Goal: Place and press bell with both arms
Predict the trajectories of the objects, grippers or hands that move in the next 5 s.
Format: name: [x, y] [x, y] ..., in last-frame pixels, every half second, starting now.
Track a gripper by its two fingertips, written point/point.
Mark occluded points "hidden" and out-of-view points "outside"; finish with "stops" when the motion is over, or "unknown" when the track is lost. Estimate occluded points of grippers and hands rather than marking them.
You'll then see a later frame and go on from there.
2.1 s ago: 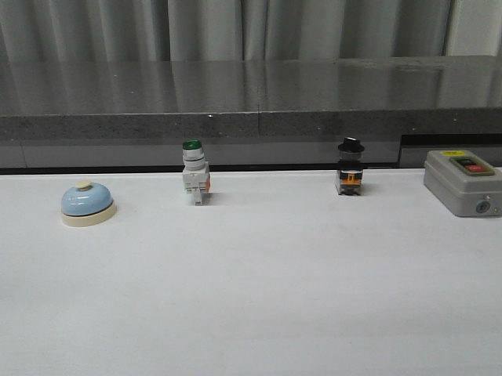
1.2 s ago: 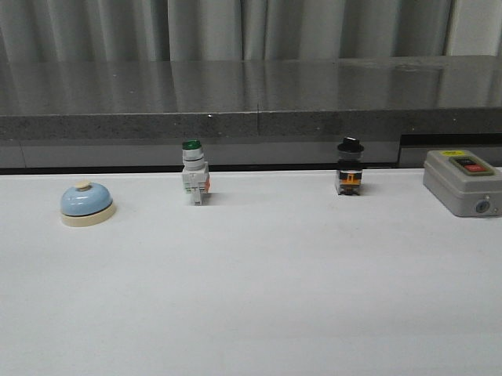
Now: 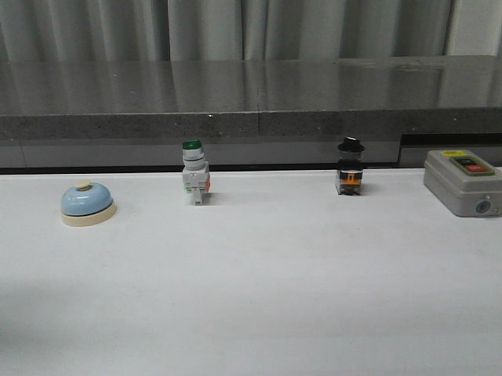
blue bell with cream base: [88, 204] [88, 204] [88, 204] [88, 204] [88, 204] [88, 196] [97, 153] [197, 158] [251, 190] [259, 233] [262, 243]
left gripper: outside outside [21, 102]/[96, 96] [52, 155]/[120, 154] [53, 195]/[115, 194] [64, 200]/[112, 200] [72, 155]/[121, 157] [172, 156]/[221, 165] [227, 189]/[277, 202] [237, 235]/[289, 250] [233, 216]/[302, 234]

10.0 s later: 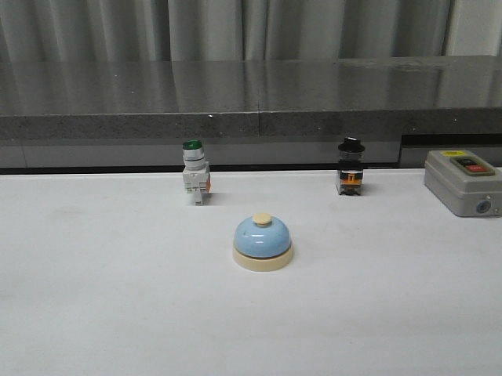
right gripper: outside outside outside outside outside [311, 178]/[316, 179] [258, 205]/[263, 207] [255, 186]/[259, 187] [300, 141]/[305, 143] [418, 60]/[423, 63] outside

